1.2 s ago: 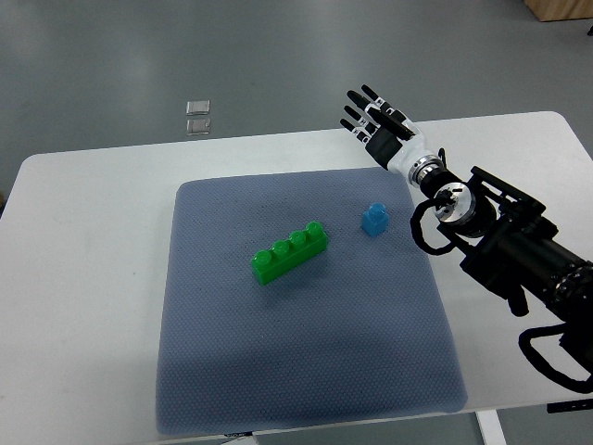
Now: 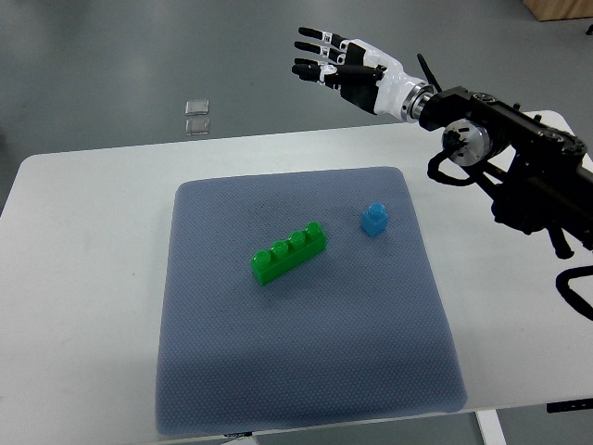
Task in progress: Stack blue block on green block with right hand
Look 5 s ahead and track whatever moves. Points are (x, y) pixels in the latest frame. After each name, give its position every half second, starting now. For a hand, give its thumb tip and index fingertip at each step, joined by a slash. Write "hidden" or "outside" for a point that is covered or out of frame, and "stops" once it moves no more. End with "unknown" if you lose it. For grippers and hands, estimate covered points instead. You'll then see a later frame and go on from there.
blue block: (375, 220) (375, 220) (375, 220) (375, 220) (375, 220) (375, 220) (375, 220) (375, 220) (375, 221) (365, 213) (345, 196)
robot hand: (294, 70)/(300, 31) (333, 108)/(318, 72) (373, 146)/(336, 113) (412, 185)/(354, 154) (399, 206)/(350, 177) (391, 222)/(350, 197) (385, 229)/(353, 209) (382, 229)/(357, 216) (379, 228)/(360, 220) (368, 218)/(351, 212) (349, 201)/(332, 193)

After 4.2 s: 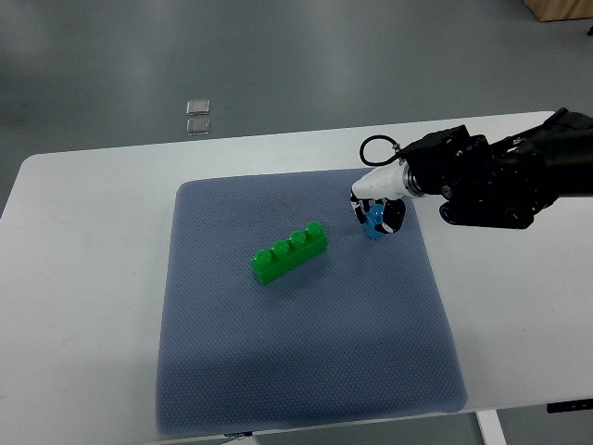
blue block: (375, 222) (356, 205) (336, 188) (298, 200) (284, 214) (289, 220) (295, 225) (298, 229) stops
robot hand: (378, 228)/(362, 222) (359, 210)/(342, 203) (340, 192)/(323, 185) (301, 205)/(284, 198) (286, 219)/(269, 214) (290, 225)/(274, 220) (296, 231)/(280, 225) (299, 235)/(283, 230) stops

